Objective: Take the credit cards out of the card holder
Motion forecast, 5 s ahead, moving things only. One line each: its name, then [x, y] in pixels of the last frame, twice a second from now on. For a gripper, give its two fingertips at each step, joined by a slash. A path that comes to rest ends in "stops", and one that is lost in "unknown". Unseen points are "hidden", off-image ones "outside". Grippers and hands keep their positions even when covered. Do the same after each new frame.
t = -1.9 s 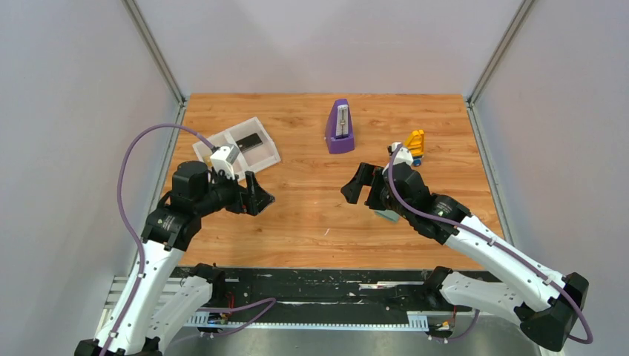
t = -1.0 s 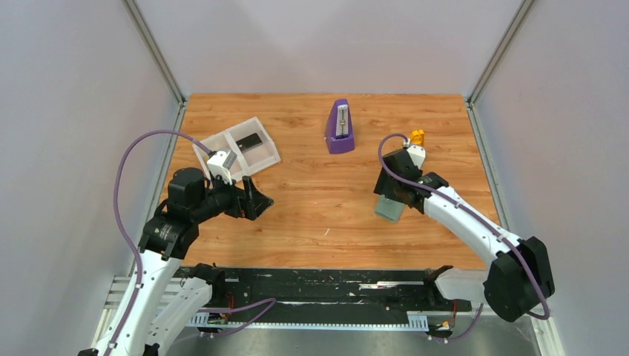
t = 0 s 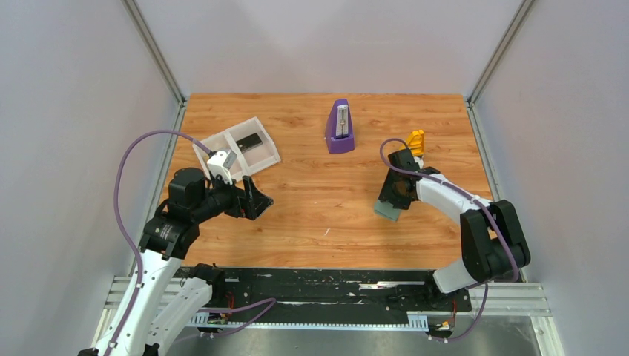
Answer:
green card holder: [389, 207] [389, 205] [387, 203] [350, 225] [337, 231] [335, 232] [335, 232] [339, 234] [341, 237] stops
robot's left gripper: [250, 194]/[272, 199] [251, 194]/[272, 199] [252, 195]/[273, 199] [252, 200]/[274, 201] [255, 204]/[276, 202] [279, 218]/[298, 218] [316, 218]/[331, 219] [327, 228]/[340, 229] [332, 230]/[339, 231] [335, 232]/[336, 232] [329, 232]/[336, 233]
robot's right gripper: [383, 201]/[394, 205] [381, 195]/[392, 199] [384, 196]/[385, 197] [346, 221]/[347, 221] [334, 225]/[337, 225] [344, 225]/[351, 226] [359, 228]/[366, 229] [361, 228]/[368, 230] [358, 234]/[367, 236] [351, 242]/[361, 246] [347, 241]/[354, 245]

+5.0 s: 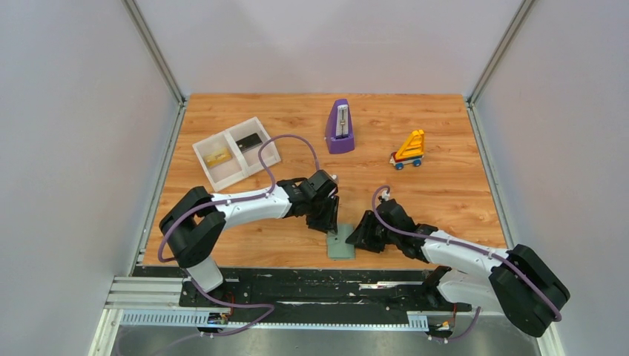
green card holder: [341, 241] [337, 240] [337, 240] [338, 239] [339, 238] [340, 236] [340, 236] [341, 237] [335, 232] stops
robot's left gripper: [328, 231]/[337, 232] [330, 236]/[340, 237] [328, 236]/[338, 238] [328, 234]/[334, 236] [330, 238]/[336, 240] [331, 232]/[341, 234] [333, 231]/[342, 233] [337, 234]/[337, 234] [322, 230]/[322, 230] stops
robot's right gripper: [347, 241]/[354, 245] [349, 243]/[350, 243] [348, 241]/[350, 242] [345, 239]/[355, 244] [345, 238]/[352, 243] [349, 236]/[350, 236] [349, 236]/[350, 236] [351, 237]/[352, 237] [346, 229]/[347, 229] [334, 227]/[350, 229] [324, 235]/[341, 236]

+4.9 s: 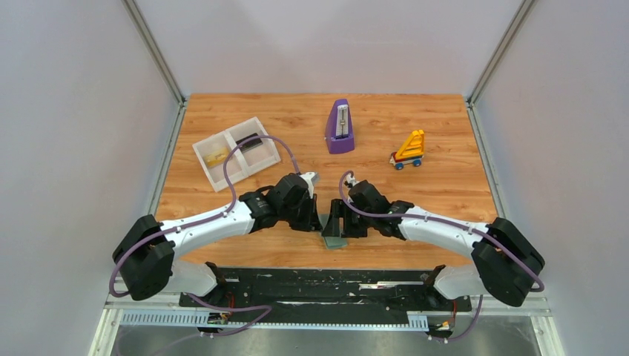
robot's left gripper: [322, 229]/[322, 229] [321, 229]/[321, 229] [319, 230]/[319, 230] [313, 230]/[313, 230] [309, 231]/[309, 231] [313, 229]/[313, 229] [318, 226]/[318, 226] [318, 225]/[318, 225] [308, 227]/[308, 227] [298, 231]/[298, 231] [292, 232]/[292, 232]
robot's right gripper: [324, 234]/[341, 235] [322, 235]/[342, 237] [320, 236]/[340, 238] [326, 235]/[343, 236] [342, 229]/[358, 231] [325, 230]/[345, 232] [319, 237]/[340, 236] [322, 236]/[343, 236] [329, 233]/[349, 234] [334, 229]/[354, 231] [344, 227]/[358, 229]

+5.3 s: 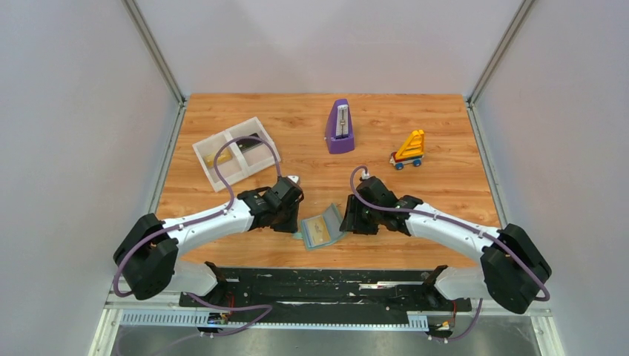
robot's left gripper: [292, 229]/[296, 229] [304, 226]/[312, 227] [318, 228]/[326, 228] [326, 219]/[334, 220] [321, 216]/[329, 216] [308, 216]/[316, 216] [305, 231]/[308, 231] [305, 231]/[307, 231] [302, 229]/[304, 229] [301, 228]/[305, 228] [308, 226]/[312, 227]
robot's right gripper: [341, 229]/[353, 231] [339, 231]/[349, 234] [331, 219]/[342, 222] [329, 223]/[336, 223] [323, 226]/[328, 227] [328, 230]/[333, 231] [329, 230]/[334, 231] [328, 232]/[332, 233] [331, 235]/[332, 235] [333, 237]/[335, 237] [328, 227]/[330, 228]

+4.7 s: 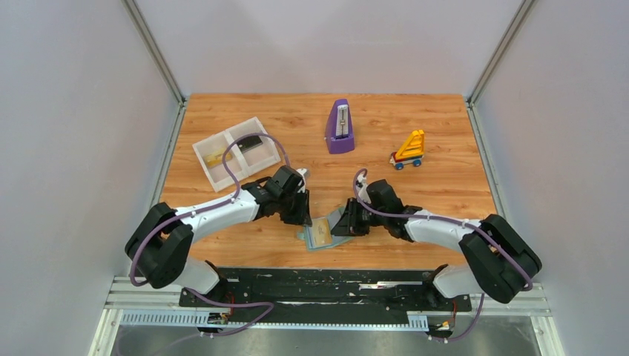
gold credit card: [320, 232] [320, 232] [321, 232] [321, 232] [323, 232] [328, 231] [335, 230] [337, 225] [336, 211] [335, 206] [341, 213]
robot's left gripper: [307, 224]/[311, 224] [304, 234]/[307, 234] [303, 235]/[307, 235] [304, 230]/[308, 230] [308, 230]/[311, 230] [308, 230]/[311, 230] [306, 229]/[312, 229] [310, 216]/[323, 215] [321, 212]/[334, 210] [328, 210]/[333, 209] [332, 215]/[332, 215]
robot's right gripper: [331, 232]/[334, 233] [328, 227]/[332, 228] [328, 228]/[331, 229] [328, 228]/[331, 230] [328, 230]/[331, 231] [334, 230]/[335, 230] [341, 227]/[341, 228] [344, 224]/[344, 224] [344, 207]/[345, 207] [342, 208]/[343, 208] [342, 219]/[343, 219]

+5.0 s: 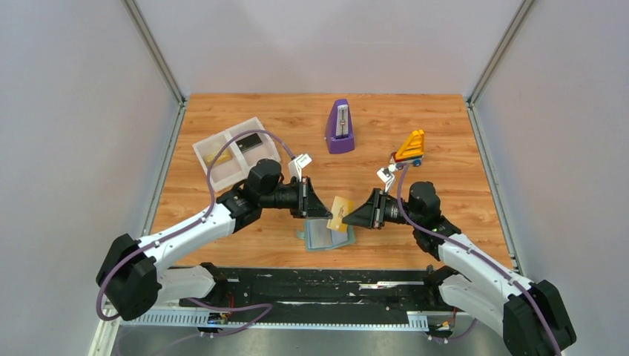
gold credit card: [341, 213] [335, 229] [335, 232] [330, 210] [329, 195] [331, 186] [325, 179] [302, 163] [255, 146] [214, 142] [212, 149]
robot's left gripper: [332, 215]/[332, 215] [328, 228]/[328, 228] [327, 232]/[327, 232] [306, 199]/[315, 201] [309, 192]/[318, 192] [313, 191]/[318, 189] [318, 185]/[318, 185] [307, 174]/[307, 174] [242, 142]/[242, 142] [201, 138]/[201, 138] [204, 145]/[204, 145]
robot's right gripper: [342, 220]/[343, 220] [341, 218]/[345, 215] [342, 222]/[342, 222] [339, 204]/[339, 204] [338, 189]/[338, 189] [343, 182]/[343, 182] [344, 181]/[344, 181] [347, 186]/[349, 193] [351, 200]/[357, 203] [355, 208]/[362, 208] [352, 206]/[362, 209]

